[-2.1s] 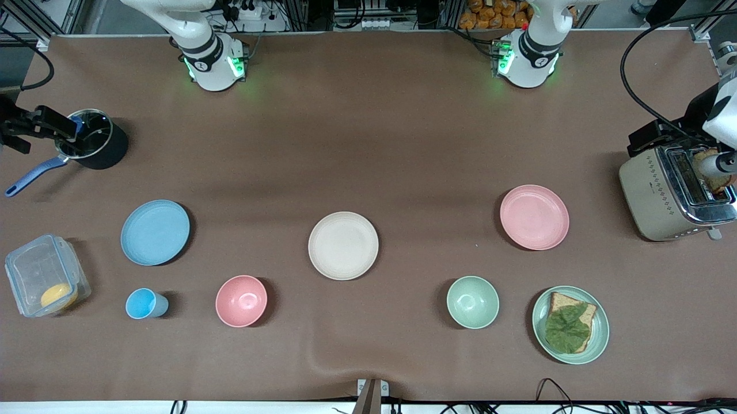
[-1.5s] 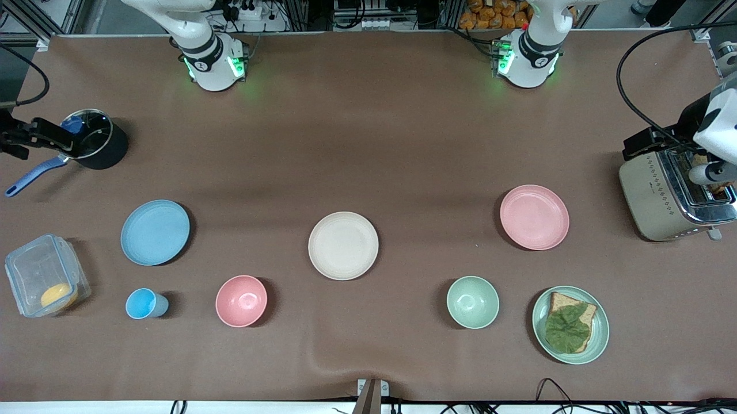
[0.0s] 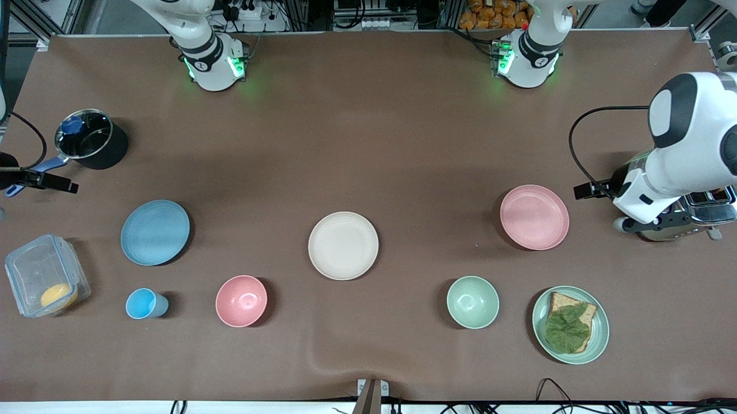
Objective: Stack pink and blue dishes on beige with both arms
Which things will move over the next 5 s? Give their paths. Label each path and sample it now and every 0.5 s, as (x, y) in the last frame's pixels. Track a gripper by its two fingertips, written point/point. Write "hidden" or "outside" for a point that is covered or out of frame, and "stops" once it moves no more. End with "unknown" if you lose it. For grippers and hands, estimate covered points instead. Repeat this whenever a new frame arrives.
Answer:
blue plate: (155, 232) (155, 232) (155, 232) (155, 232) (155, 232) (155, 232) (157, 232) (159, 227) (161, 220) (189, 229) (190, 231)
pink plate: (534, 217) (534, 217) (534, 217) (534, 217) (534, 217) (534, 217) (534, 224) (526, 228) (511, 226) (460, 221) (418, 218)
robot's left gripper: (579, 196)/(616, 191) (560, 203)/(595, 198) (552, 216)/(583, 211) (550, 222)/(580, 218) (556, 223)/(581, 219) (557, 223)/(571, 221) (559, 222)/(567, 221) (562, 223)/(564, 223) (546, 222)/(547, 222) (493, 212)/(495, 212) (446, 202)/(448, 201)
robot's right gripper: (40, 183)/(75, 189) (40, 193)/(72, 197) (72, 219)/(100, 223) (95, 223)/(122, 227) (107, 222)/(133, 225) (116, 222)/(141, 225) (128, 223)/(137, 224) (125, 227)/(127, 227) (127, 214)/(129, 214) (161, 222)/(162, 222) (159, 223)/(160, 223)

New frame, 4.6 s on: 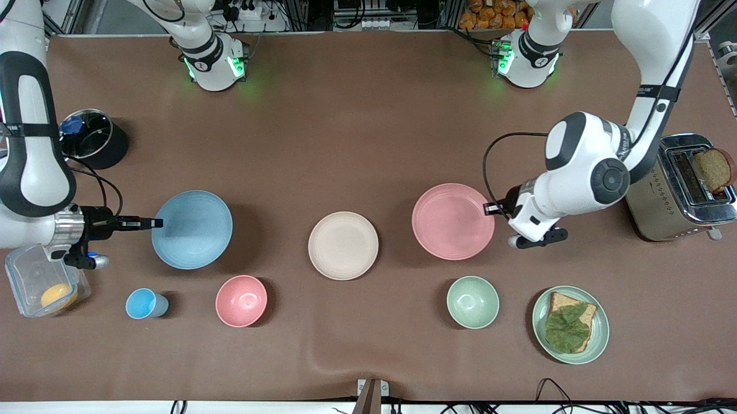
blue plate: (192, 230) (191, 231) (200, 237) (206, 244) (223, 250) (244, 250) (265, 249) (286, 248) (310, 248) (333, 247) (341, 248)
pink plate: (454, 221) (412, 219) (369, 232) (351, 242) (343, 244) (343, 245) (343, 245) (343, 245) hidden hidden hidden
robot's left gripper: (488, 211)/(490, 211) (437, 201)/(439, 200) (399, 217)/(401, 217) (376, 225)/(377, 225) (369, 227)/(370, 227) (369, 228)/(372, 227) (359, 232)/(381, 220) (421, 227)/(454, 213) (499, 207)/(537, 196) (547, 188)/(589, 181) (567, 162)/(613, 155)
robot's right gripper: (161, 222)/(162, 223) (159, 223)/(160, 223) (171, 228)/(172, 228) (176, 229)/(177, 229) (200, 229)/(201, 230) (211, 228)/(212, 228) (236, 229)/(237, 230) (257, 229)/(258, 230) (286, 228)/(287, 228) (305, 228)/(306, 229) (316, 228)/(317, 229)

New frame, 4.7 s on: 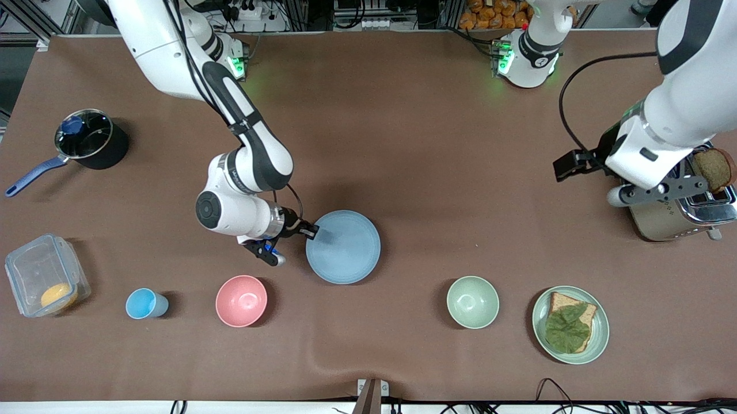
robot's left gripper: (558, 178)/(602, 172) (568, 156)/(613, 149) (568, 145)/(614, 138) (571, 139)/(617, 131) (575, 140)/(621, 131) (578, 140)/(624, 132) (595, 138)/(642, 130) (597, 138)/(644, 131) stops
robot's right gripper: (315, 228)/(316, 229) (313, 229)/(314, 230) (312, 229)/(313, 230) (306, 226)/(307, 227) (312, 222)/(313, 223) (301, 220)/(314, 228) (180, 218)/(208, 225) (85, 198)/(123, 198) (61, 188)/(104, 185) (43, 176)/(88, 172) (38, 162)/(85, 159)

